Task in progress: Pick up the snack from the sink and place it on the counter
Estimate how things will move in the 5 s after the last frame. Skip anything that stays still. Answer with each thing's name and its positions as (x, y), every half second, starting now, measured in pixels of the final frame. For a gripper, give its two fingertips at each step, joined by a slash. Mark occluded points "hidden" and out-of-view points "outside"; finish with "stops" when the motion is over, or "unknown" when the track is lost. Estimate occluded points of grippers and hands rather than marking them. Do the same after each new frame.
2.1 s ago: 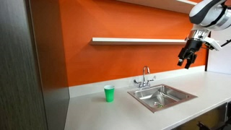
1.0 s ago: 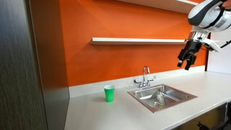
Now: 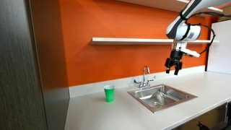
gripper: (175, 75)/(168, 74) (170, 78)/(163, 77) (168, 83)/(160, 82) (165, 88)/(158, 88) (165, 93)/(158, 93) (163, 99)/(156, 100) (163, 103)/(156, 103) (166, 103)/(159, 103) stops

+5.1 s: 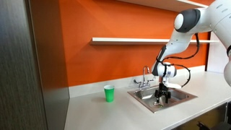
gripper: (166, 103)/(159, 103) (166, 103)/(159, 103) (167, 105)/(159, 105) (167, 105)/(157, 104) (168, 106)/(158, 105) (168, 107)/(158, 106) (167, 108)/(156, 107) (167, 109)/(156, 108) (166, 109)/(158, 109) (164, 110)/(160, 110) (164, 110)/(160, 109)

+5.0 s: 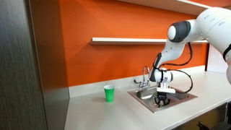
green snack bar: (162, 108) (161, 105) (161, 102) (160, 98) (159, 95) (157, 92) (154, 92) (150, 94) (145, 95) (143, 98) (140, 102)
gripper: (164, 110)/(160, 109) (163, 107)/(159, 106) (163, 102)/(159, 102) (162, 98)/(158, 98) (161, 95)/(156, 95) (158, 92)/(154, 92) (155, 91)/(151, 92) (150, 92)/(146, 93) (145, 94)/(142, 95) (142, 98)/(140, 99) (140, 101)/(138, 103)

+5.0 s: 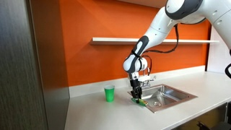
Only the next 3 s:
gripper: (140, 101)/(138, 103) (139, 102)/(138, 104) (140, 100)/(137, 103) (141, 96)/(137, 100) (143, 91)/(138, 95) (149, 91)/(144, 94) (157, 94)/(150, 96)

